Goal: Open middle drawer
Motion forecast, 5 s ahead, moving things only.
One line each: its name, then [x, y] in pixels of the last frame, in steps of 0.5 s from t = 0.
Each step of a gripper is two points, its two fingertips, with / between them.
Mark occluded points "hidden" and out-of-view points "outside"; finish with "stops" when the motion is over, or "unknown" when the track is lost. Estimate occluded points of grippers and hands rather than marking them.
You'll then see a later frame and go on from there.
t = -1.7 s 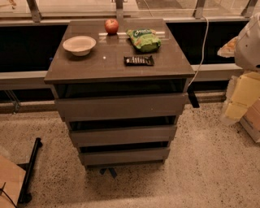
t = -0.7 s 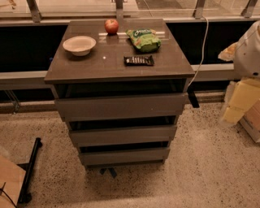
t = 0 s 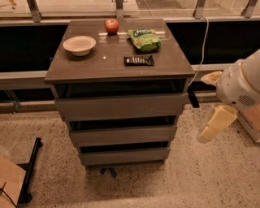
robot gripper: [201, 79]/[200, 140] [183, 94]/[176, 146] [172, 102]/[165, 149] [166, 106]/[158, 151] [160, 111]/[152, 153] [155, 118]/[149, 157] [152, 123]/[147, 158] [153, 124]/[146, 160] [154, 126]/[145, 160] [155, 123]/[145, 156] [156, 121]/[146, 152]

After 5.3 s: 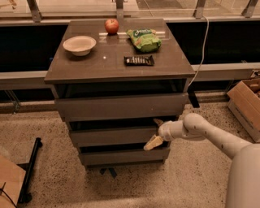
gray drawer: [123, 132] [123, 132] [123, 134] [123, 135] [123, 136] [123, 136] [123, 136] [123, 136] [123, 138] [123, 139] [123, 140]
robot gripper: [154, 119]/[145, 149] [152, 119]/[143, 146] [149, 124]/[144, 140] [146, 128]/[145, 136] [146, 128]/[144, 137] [149, 121]/[142, 144] [149, 119]/[142, 147] [151, 123]/[145, 150] [154, 128]/[149, 148] [158, 133]/[154, 146] [159, 135]/[155, 146]

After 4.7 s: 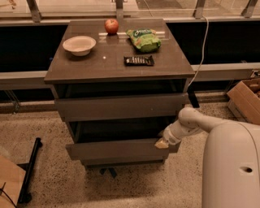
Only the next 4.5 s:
gray drawer: [123, 140] [123, 140] [123, 141] [123, 141] [123, 141] [124, 143] [124, 146] [124, 148] [124, 152] [124, 154]
robot gripper: [159, 134]/[155, 145] [159, 135]/[155, 147] [159, 135]/[155, 152] [160, 136]/[155, 158] [160, 136]/[155, 164] [159, 142]/[155, 157] [158, 147]/[157, 158] [159, 152]/[158, 162] [160, 158]/[160, 170] [162, 162]/[161, 175]

